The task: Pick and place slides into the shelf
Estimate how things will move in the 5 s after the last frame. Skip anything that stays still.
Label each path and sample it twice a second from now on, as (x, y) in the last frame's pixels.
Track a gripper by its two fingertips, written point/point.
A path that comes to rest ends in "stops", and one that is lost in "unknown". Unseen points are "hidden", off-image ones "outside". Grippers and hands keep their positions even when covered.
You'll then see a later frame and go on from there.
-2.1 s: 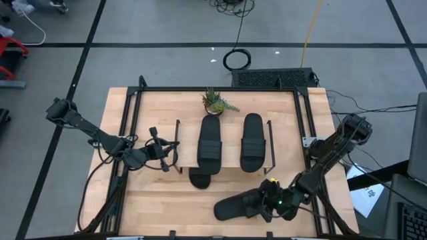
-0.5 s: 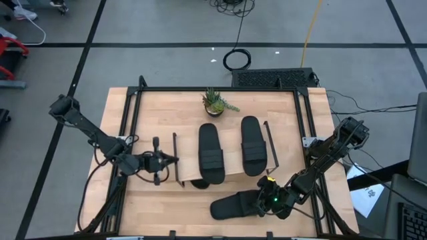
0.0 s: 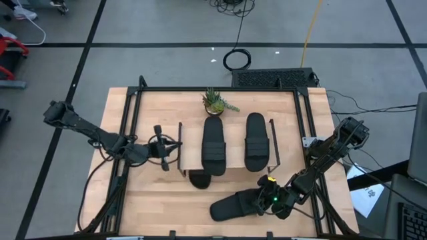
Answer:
black slide sandal: (241, 204) (241, 204) (240, 205) (239, 205) (239, 205) (239, 205) (238, 205) (238, 205) (238, 206) (231, 209) (215, 213)
robot's left gripper: (182, 144)/(182, 145) (183, 143)/(183, 144) (179, 146)/(180, 148) (175, 180)/(175, 180) (204, 185)/(204, 187) (221, 197)/(215, 205) (239, 197)/(232, 205) (242, 192)/(237, 199) (239, 197)/(239, 198) (234, 204)/(234, 204) (219, 206)/(219, 206)
robot's right gripper: (246, 201)/(251, 194) (246, 202)/(251, 193) (245, 202)/(250, 194) (244, 206)/(249, 197) (244, 206)/(249, 197) (244, 205)/(248, 196) (243, 204)/(248, 195) (242, 203)/(247, 194) (242, 202)/(247, 193) (243, 213)/(243, 199) (246, 220)/(243, 205)

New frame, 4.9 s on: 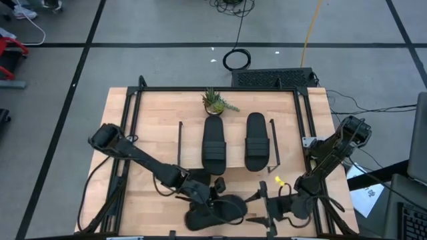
black slide sandal: (216, 213) (213, 216) (210, 217) (211, 215) (206, 219) (205, 221) (205, 223) (205, 225) (204, 227) (203, 226) (203, 217)
robot's left gripper: (223, 204)/(223, 204) (214, 211)/(214, 211) (218, 206)/(218, 206) (221, 202)/(221, 202) (220, 203)/(220, 203) (218, 205)/(218, 205) (219, 206)/(219, 206) (220, 206)/(220, 206) (221, 205)/(221, 205) (221, 205)/(221, 205) (218, 194)/(215, 198)
robot's right gripper: (245, 220)/(242, 203) (244, 217)/(241, 203) (239, 209)/(238, 201) (233, 209)/(233, 202) (225, 217)/(225, 212) (222, 217)/(222, 217) (222, 221)/(222, 221) (222, 223)/(222, 218) (222, 230)/(222, 225) (220, 227)/(220, 227) (219, 214)/(219, 214)

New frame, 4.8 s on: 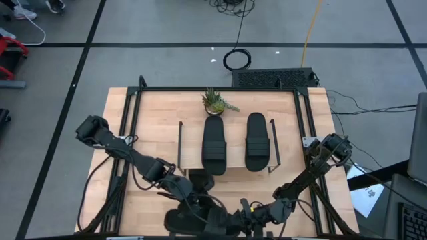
black slide sandal: (203, 223) (203, 209) (208, 212) (222, 211) (238, 213) (245, 195) (248, 186) (249, 181) (249, 179) stops
robot's left gripper: (218, 203)/(217, 204) (218, 187)/(213, 195) (207, 199)/(202, 208) (181, 188)/(180, 196) (177, 190)/(177, 191) (178, 191)/(178, 191) (178, 191)/(178, 191) (178, 191)/(178, 191) (178, 191)/(177, 192) stops
robot's right gripper: (219, 220)/(219, 220) (220, 213)/(220, 213) (224, 218)/(224, 218) (236, 221)/(236, 221) (248, 220)/(248, 220) (249, 198)/(249, 198) (251, 187)/(251, 187) (248, 179)/(248, 179) (245, 180)/(245, 179) (242, 189)/(242, 187) (238, 191)/(238, 186)

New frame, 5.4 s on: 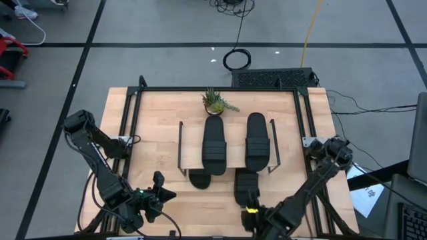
black slide sandal: (246, 179) (246, 179) (246, 175) (247, 171) (247, 168) stops
robot's left gripper: (177, 194)/(176, 195) (177, 194)/(177, 195) (177, 194)/(177, 195) (177, 194)/(176, 195) (177, 194)/(176, 195) (177, 196)/(177, 197) (190, 183)/(189, 184) (167, 133)/(167, 134) (157, 124)/(157, 124) (160, 136)/(160, 136) (153, 130)/(153, 130)
robot's right gripper: (241, 209)/(240, 205) (241, 218)/(241, 218) (241, 209)/(241, 209) (240, 199)/(240, 199) (243, 194)/(243, 194) (237, 204)/(237, 204) (229, 197)/(229, 197) (233, 148)/(233, 148) (261, 138)/(261, 138) (264, 143)/(264, 143) (267, 143)/(267, 143)

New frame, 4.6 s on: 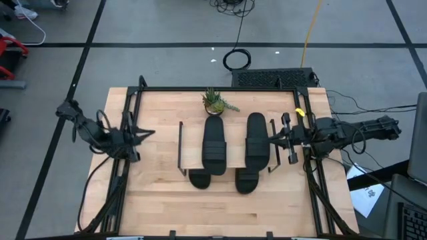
robot's left gripper: (157, 132)/(157, 132) (154, 131)/(154, 131) (157, 137)/(157, 137) (163, 140)/(163, 140) (163, 139)/(163, 139) (164, 141)/(164, 141) stops
robot's right gripper: (265, 140)/(265, 140) (266, 143)/(266, 143) (266, 145)/(266, 145) (266, 143)/(266, 143) (266, 146)/(266, 146) (268, 150)/(268, 150) (268, 154)/(268, 154) stops

